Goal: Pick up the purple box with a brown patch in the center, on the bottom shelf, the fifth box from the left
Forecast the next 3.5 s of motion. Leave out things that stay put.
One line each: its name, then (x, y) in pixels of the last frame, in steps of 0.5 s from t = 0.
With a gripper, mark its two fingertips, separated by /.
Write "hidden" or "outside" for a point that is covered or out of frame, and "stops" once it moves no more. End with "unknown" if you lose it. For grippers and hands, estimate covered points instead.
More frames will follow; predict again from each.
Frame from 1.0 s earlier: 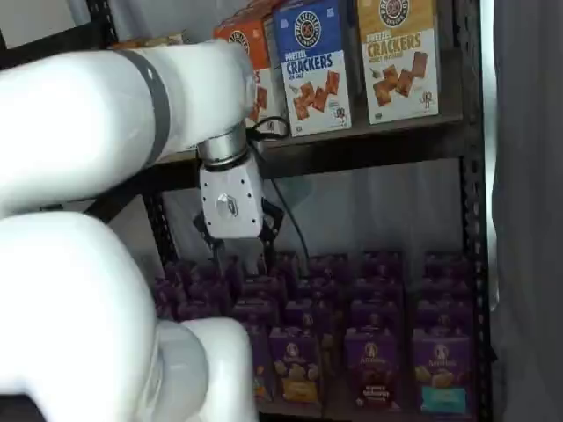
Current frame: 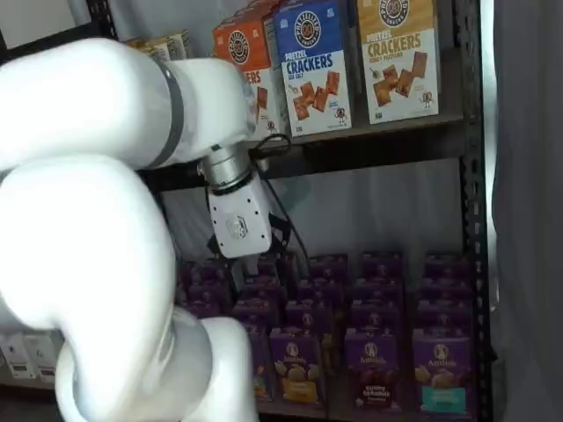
gripper: (241, 283)/(282, 276) (249, 293)/(288, 286) (257, 308)/(295, 304) (269, 318)/(306, 314) (280, 326)/(317, 323) (293, 332)/(328, 330) (303, 337)/(338, 335) (316, 338)/(350, 337)

